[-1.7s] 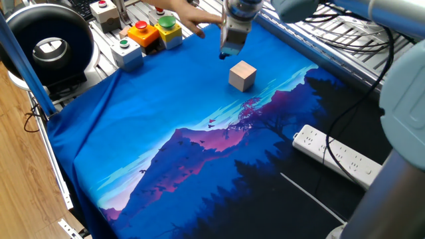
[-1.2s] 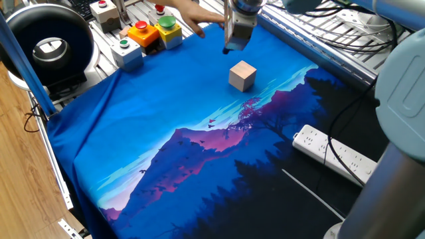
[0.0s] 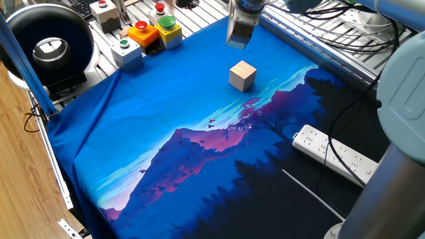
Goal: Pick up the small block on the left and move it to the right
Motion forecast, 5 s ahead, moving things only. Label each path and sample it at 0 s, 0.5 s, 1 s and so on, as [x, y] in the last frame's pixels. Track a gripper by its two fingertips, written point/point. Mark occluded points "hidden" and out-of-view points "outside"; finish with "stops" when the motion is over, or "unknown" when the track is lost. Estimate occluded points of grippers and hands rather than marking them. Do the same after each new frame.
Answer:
gripper: [227, 40]/[227, 38] [232, 45]/[233, 44] [232, 50]/[234, 49] [228, 53]/[233, 50] [221, 57]/[236, 48] [226, 58]/[240, 47] [228, 59]/[241, 48] [228, 59]/[241, 48] [224, 61]/[242, 47] [225, 62]/[242, 47] [226, 66]/[242, 52]

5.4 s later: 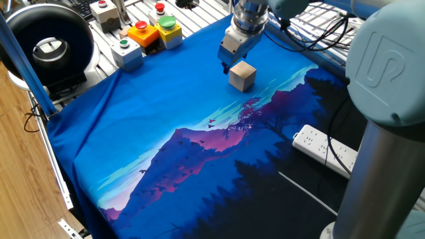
gripper: [227, 69]/[239, 59] [228, 72]/[240, 61] [228, 73]/[240, 63] [227, 77]/[244, 63] [231, 77]/[244, 67] [233, 81]/[245, 71] [242, 79]/[246, 75] [242, 77]/[244, 76] [241, 76]/[242, 75] [229, 81]/[247, 68] [224, 82]/[245, 65]

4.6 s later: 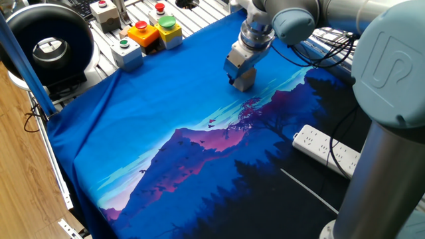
small wooden block: [242, 76] [242, 76] [242, 76] [243, 76] [244, 75] [245, 74] [244, 73] [244, 71] [248, 67] [252, 63] [248, 63]
gripper: [230, 81]/[247, 68] [224, 82]/[245, 66] [231, 76]/[239, 69] [238, 76]/[246, 69] [238, 76]/[247, 69] [238, 76]/[247, 69] [240, 72]/[242, 71] [240, 71]/[241, 70] [245, 66]/[246, 65] [249, 62]/[251, 61] [248, 62]/[250, 61]

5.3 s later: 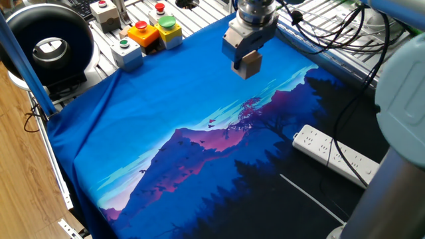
small wooden block: [246, 63] [242, 66] [238, 69] [236, 69] [236, 68] [235, 68] [231, 67] [224, 69] [208, 78] [191, 92] [179, 105]
gripper: [244, 63]/[245, 61] [237, 67]/[239, 66] [234, 69]/[236, 68] [233, 68]/[235, 67] [233, 68]/[235, 67] [234, 68]/[236, 67] [229, 66]/[231, 65] [221, 67]/[222, 66] [203, 80]/[205, 79] [187, 92]/[189, 91] [178, 100]/[180, 99]

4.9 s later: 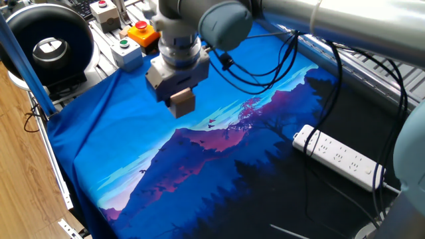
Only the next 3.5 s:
small wooden block: [180, 102] [177, 110] [175, 104] stops
gripper: [178, 100]/[180, 99] [174, 104]/[176, 103] [173, 104]/[175, 103] [172, 96]/[174, 94] [172, 75]/[174, 74] [180, 67]/[182, 66] [191, 69]/[193, 67] [204, 73]/[206, 72]

